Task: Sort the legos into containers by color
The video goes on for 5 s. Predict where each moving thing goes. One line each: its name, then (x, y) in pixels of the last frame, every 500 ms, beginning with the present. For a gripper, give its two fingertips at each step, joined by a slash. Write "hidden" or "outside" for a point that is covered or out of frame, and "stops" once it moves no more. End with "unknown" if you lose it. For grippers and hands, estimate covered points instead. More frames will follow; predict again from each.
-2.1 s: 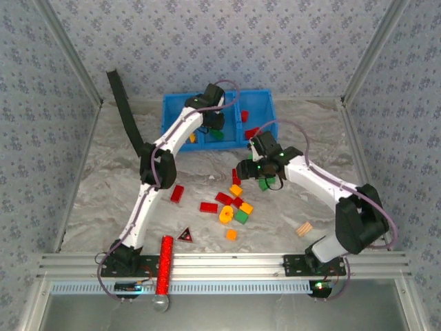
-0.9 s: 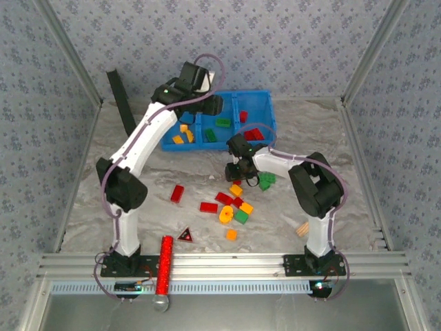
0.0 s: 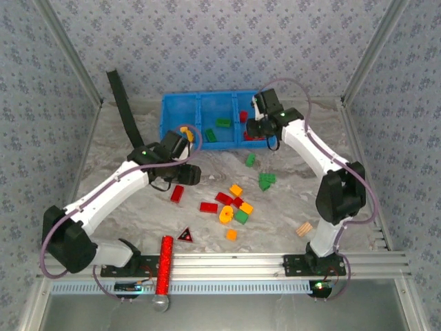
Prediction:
robot's left gripper: (181, 175)/(196, 177) (195, 179)/(210, 181) (218, 163)/(233, 168) (237, 154)/(252, 159) (241, 156)/(256, 161) (243, 158)/(257, 163) (244, 159)/(256, 163) (245, 157)/(250, 158) (240, 146)/(245, 147) (222, 122)/(227, 122) (218, 123)/(223, 123)
robot's right gripper: (251, 130)/(258, 130) (252, 119)/(258, 119) (250, 124)/(257, 123) (247, 126)/(256, 125) (246, 122)/(259, 122) (254, 112)/(271, 111) (268, 136)/(286, 137) (280, 166)/(299, 167) (269, 193)/(285, 195) (261, 195)/(278, 198) (254, 185)/(272, 188)

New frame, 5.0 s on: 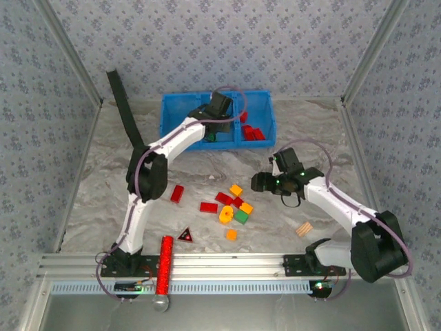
long red brick: (209, 208) (209, 208) (209, 208) (209, 208) (209, 208) (209, 208) (212, 198) (227, 152) hidden hidden hidden
robot's left gripper: (218, 123)/(223, 123) (218, 127)/(223, 128) (217, 127)/(222, 127) (214, 128)/(222, 129) (211, 129)/(221, 129) (194, 102)/(207, 102) (161, 132)/(177, 131) (146, 149)/(165, 149) (182, 169)/(199, 175) (202, 185)/(219, 192) (226, 200)/(242, 209)
robot's right gripper: (254, 185)/(272, 188) (235, 191)/(253, 187) (215, 201)/(223, 185) (212, 212)/(213, 194) (207, 215)/(207, 197) (207, 216)/(206, 199) (206, 211)/(206, 204) (215, 154)/(218, 147) (246, 118)/(250, 113) (255, 116)/(260, 113) (253, 123)/(258, 120)

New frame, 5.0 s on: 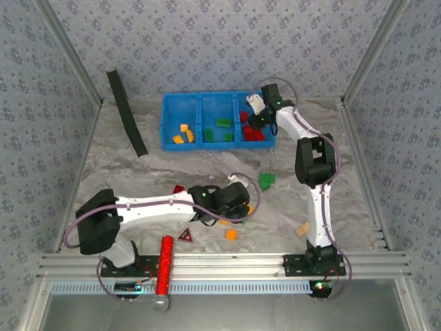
square green brick: (241, 217) hidden hidden hidden hidden hidden hidden hidden hidden (220, 136) (220, 136)
rounded yellow piece with hole: (226, 214) hidden hidden (222, 220) (221, 221) stops
square yellow brick: hidden hidden (236, 190) (236, 190) (236, 190) (236, 189) (233, 181) stops
robot's left gripper: (226, 200)/(242, 209) (232, 210)/(246, 220) (235, 213)/(249, 224) (238, 213)/(250, 222) (238, 215)/(249, 223) (233, 206)/(241, 212) (211, 140)/(220, 143) (213, 126)/(222, 128) (212, 129)/(221, 132) (212, 130)/(224, 134) (204, 117)/(219, 120)
robot's right gripper: (253, 123)/(258, 120) (250, 125)/(258, 120) (250, 125)/(258, 120) (250, 122)/(258, 118) (252, 118)/(261, 114) (256, 114)/(266, 109) (250, 151)/(263, 147) (232, 192)/(244, 187) (229, 201)/(242, 193) (231, 202)/(243, 194) (236, 199)/(242, 195)

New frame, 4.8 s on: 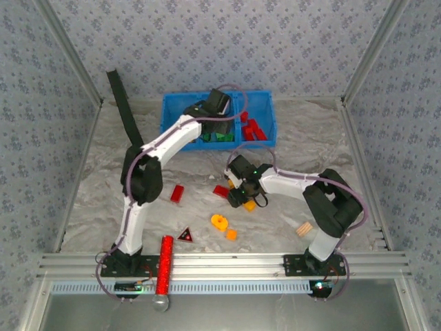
rounded yellow piece with hole: (219, 222) (219, 222) (219, 222) (219, 222) (219, 222) (219, 222) (216, 216) (209, 202) (202, 188) (198, 180) hidden
robot's left gripper: (211, 122)/(225, 126) (186, 138)/(203, 143) (185, 180)/(204, 181) (194, 212)/(213, 203) (204, 224)/(225, 214) (204, 223)/(225, 212) (209, 225)/(227, 214) (215, 227)/(228, 219) (209, 222)/(219, 216) (179, 162)/(189, 157) (176, 132)/(186, 128)
robot's right gripper: (233, 201)/(242, 195) (239, 195)/(244, 191) (255, 134)/(261, 132) (247, 118)/(253, 115) (244, 123)/(253, 118) (243, 122)/(253, 118) (246, 112)/(257, 108) (254, 112)/(265, 109) (258, 120)/(270, 116) (255, 146)/(267, 141) (227, 171)/(235, 160)

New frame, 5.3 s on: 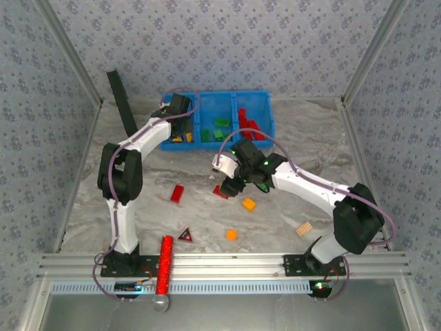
robot's left gripper: (177, 131)/(186, 127) (178, 137)/(188, 132) (176, 137)/(188, 131) (176, 122)/(188, 115) (167, 111)/(180, 104) (147, 117)/(163, 110) (141, 125)/(157, 119) (170, 151)/(187, 148) (212, 172)/(229, 169) (229, 172)/(245, 167) (228, 178)/(245, 174)
robot's right gripper: (222, 188)/(227, 174) (218, 199)/(222, 185) (213, 200)/(217, 186) (210, 197)/(216, 182) (214, 199)/(220, 184) (216, 196)/(219, 190) (224, 165)/(228, 160) (249, 112)/(255, 109) (250, 123)/(255, 120) (249, 127)/(256, 124) (248, 120)/(258, 116)

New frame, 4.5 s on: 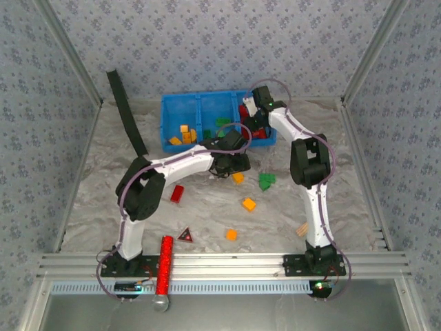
robot's left gripper: (228, 172)/(245, 167) (228, 178)/(245, 173) (229, 180)/(244, 176) (228, 182)/(235, 180) (206, 172)/(213, 172) (179, 131)/(187, 130) (173, 131)/(181, 129) (178, 133)/(185, 131) (179, 134)/(186, 132) (178, 134)/(188, 132) (173, 128)/(186, 126)
robot's right gripper: (249, 127)/(256, 124) (248, 120)/(258, 116) (249, 123)/(259, 118) (251, 126)/(262, 121) (258, 162)/(269, 158) (255, 176)/(266, 174) (254, 182)/(266, 179) (257, 186)/(269, 181) (260, 189)/(269, 185) (259, 183)/(264, 181) (238, 138)/(243, 135)

